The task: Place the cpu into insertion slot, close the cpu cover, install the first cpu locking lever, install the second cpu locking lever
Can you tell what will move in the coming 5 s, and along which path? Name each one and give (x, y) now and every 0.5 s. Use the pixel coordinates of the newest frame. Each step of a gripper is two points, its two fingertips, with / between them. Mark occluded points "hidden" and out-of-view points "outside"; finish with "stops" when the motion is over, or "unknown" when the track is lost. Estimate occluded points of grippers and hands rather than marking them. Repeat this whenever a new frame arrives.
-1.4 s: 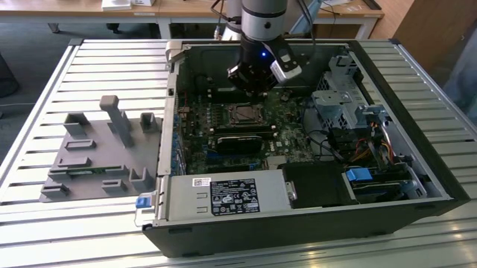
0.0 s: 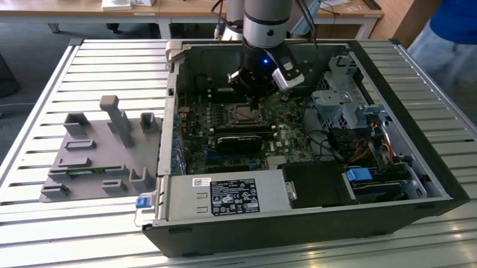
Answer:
gripper: (253, 115)/(253, 115) (253, 115)/(252, 115) (253, 117)/(252, 117) (253, 120)/(253, 120) (253, 121)/(253, 121) (251, 122)/(250, 122) (250, 123)/(250, 123) (248, 123)/(248, 123) (246, 125)/(246, 125) (243, 125)/(243, 125) (242, 127)/(242, 127)

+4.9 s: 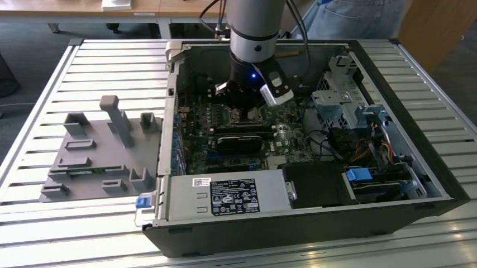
gripper: (242, 126)/(242, 126) (242, 129)/(241, 129) (241, 129)/(241, 129) (239, 130)/(239, 130) (237, 130)/(237, 130) (237, 132)/(236, 132) (236, 132)/(236, 132) (235, 134)/(235, 134) stops

